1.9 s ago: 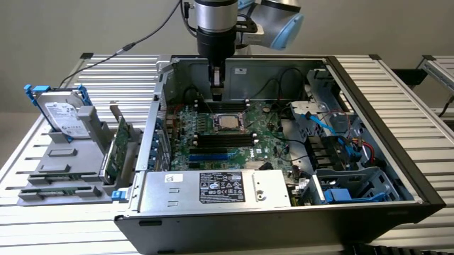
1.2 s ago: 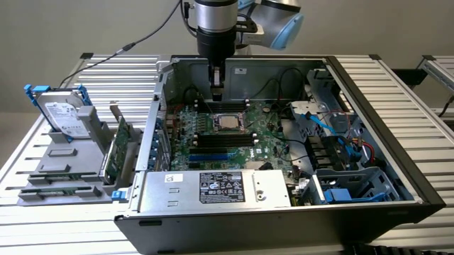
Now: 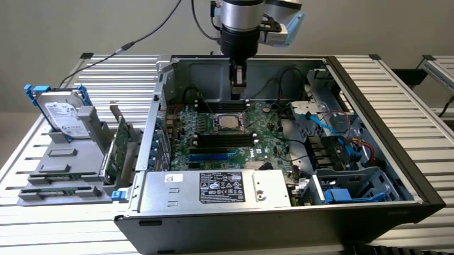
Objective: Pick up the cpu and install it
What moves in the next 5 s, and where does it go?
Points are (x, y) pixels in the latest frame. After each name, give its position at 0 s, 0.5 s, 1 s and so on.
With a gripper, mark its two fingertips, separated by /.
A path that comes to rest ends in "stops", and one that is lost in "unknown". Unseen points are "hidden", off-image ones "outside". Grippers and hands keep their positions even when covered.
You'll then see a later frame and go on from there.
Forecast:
metal CPU socket locking lever: (250, 124) (250, 124) (250, 124) (250, 124) (250, 124) (250, 124) (250, 124) (250, 124) (250, 124) (249, 121) (243, 115)
gripper: (236, 99)/(236, 99) (245, 98)/(245, 98) (254, 98)/(254, 98) (263, 98)/(263, 98) (270, 99)/(270, 99) (270, 101)/(270, 100) (269, 103)/(269, 102) (268, 105)/(268, 105) (268, 108)/(268, 107) (263, 109)/(263, 109) (257, 109)/(257, 109)

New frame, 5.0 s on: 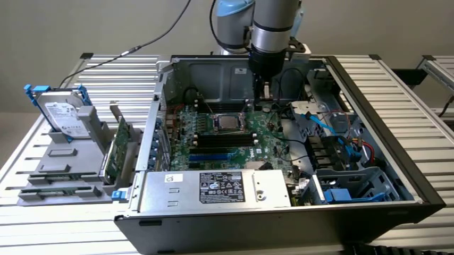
metal CPU socket locking lever: (243, 115) (241, 116) (239, 117) (236, 117) (234, 118) (232, 119) (229, 120) (228, 122) stops
gripper: (257, 109)/(257, 109) (251, 110)/(251, 110) (245, 110)/(245, 110) (239, 111)/(239, 110) (232, 111)/(232, 111) (225, 113)/(225, 112) (220, 115)/(220, 115) (216, 117)/(216, 117) (216, 119)/(216, 119) stops

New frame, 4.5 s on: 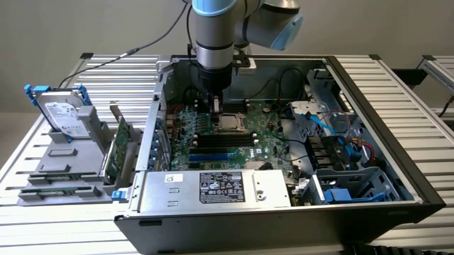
gripper: (215, 121)/(215, 121) (214, 122)/(214, 121) (214, 121)/(214, 121) (213, 120)/(213, 120) (209, 120)/(209, 120) (203, 120)/(202, 120) (201, 120)/(201, 120) (201, 119)/(201, 119) (201, 116)/(201, 116) stops

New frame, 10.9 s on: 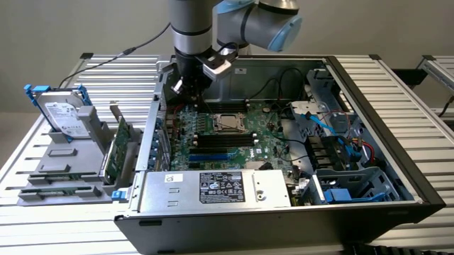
hooked metal CPU socket lever: (206, 105) (207, 104) (208, 104) (209, 103) (210, 103) (211, 103) (212, 103) (213, 103) (214, 103) (219, 104) (222, 104)
gripper: (198, 103)/(198, 103) (198, 100)/(198, 100) (199, 99)/(199, 99) (200, 98)/(201, 98) (202, 97)/(202, 97) (203, 96)/(204, 96) (205, 96)/(205, 96) (206, 96)/(207, 96) (208, 96)/(208, 96) (210, 96)/(210, 96) (212, 96)/(212, 96)

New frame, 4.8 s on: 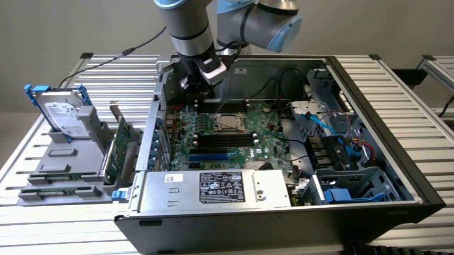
gripper: (211, 96)/(212, 96) (213, 97)/(213, 97) (214, 99)/(214, 99) (215, 102)/(215, 102) (216, 104)/(216, 104) (217, 107)/(218, 107) stops

